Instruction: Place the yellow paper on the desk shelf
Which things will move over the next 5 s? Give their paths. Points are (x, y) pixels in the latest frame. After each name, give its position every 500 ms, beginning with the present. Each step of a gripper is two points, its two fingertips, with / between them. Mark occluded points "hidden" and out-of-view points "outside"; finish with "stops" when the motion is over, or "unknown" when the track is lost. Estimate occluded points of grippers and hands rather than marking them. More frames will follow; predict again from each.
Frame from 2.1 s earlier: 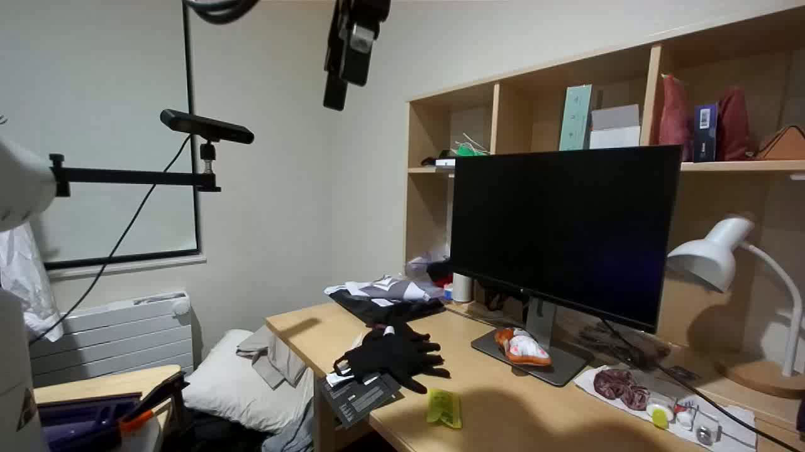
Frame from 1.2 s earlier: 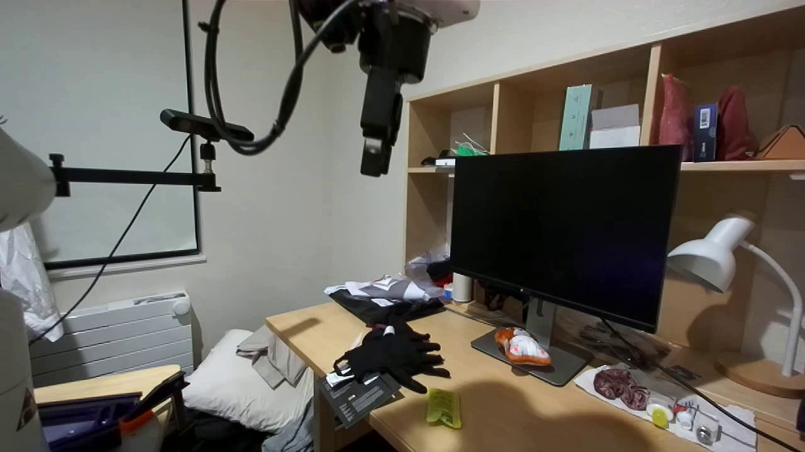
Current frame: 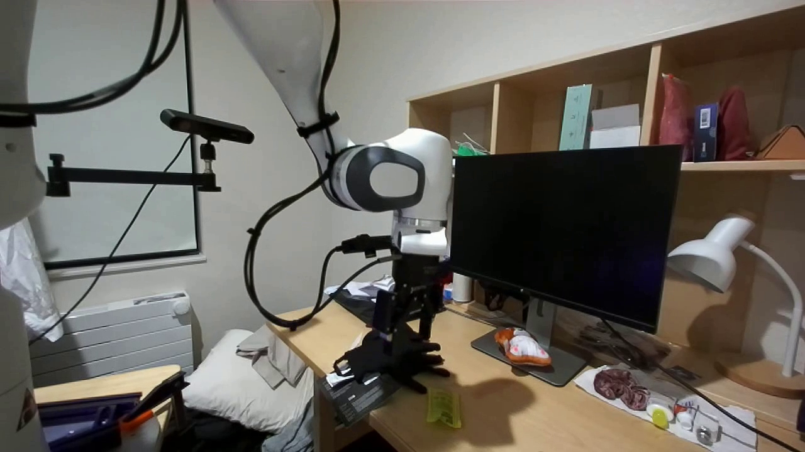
gripper: (390, 352)/(423, 338) (416, 304)/(446, 290) (413, 336)/(448, 323) (412, 394)/(450, 382) (424, 410)/(464, 401) (436, 405)/(461, 401) (440, 404)/(449, 402) (436, 415)/(440, 414) outside outside outside

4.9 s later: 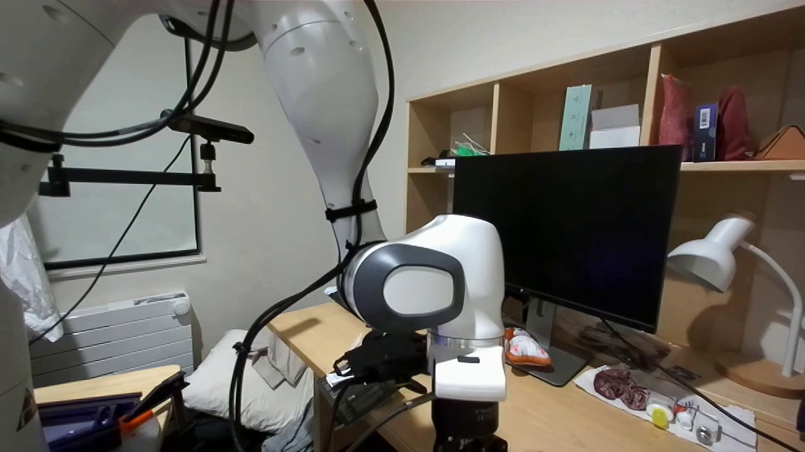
gripper: outside outside outside outside outside outside outside outside outside outside/(524, 429) outside/(492, 438)

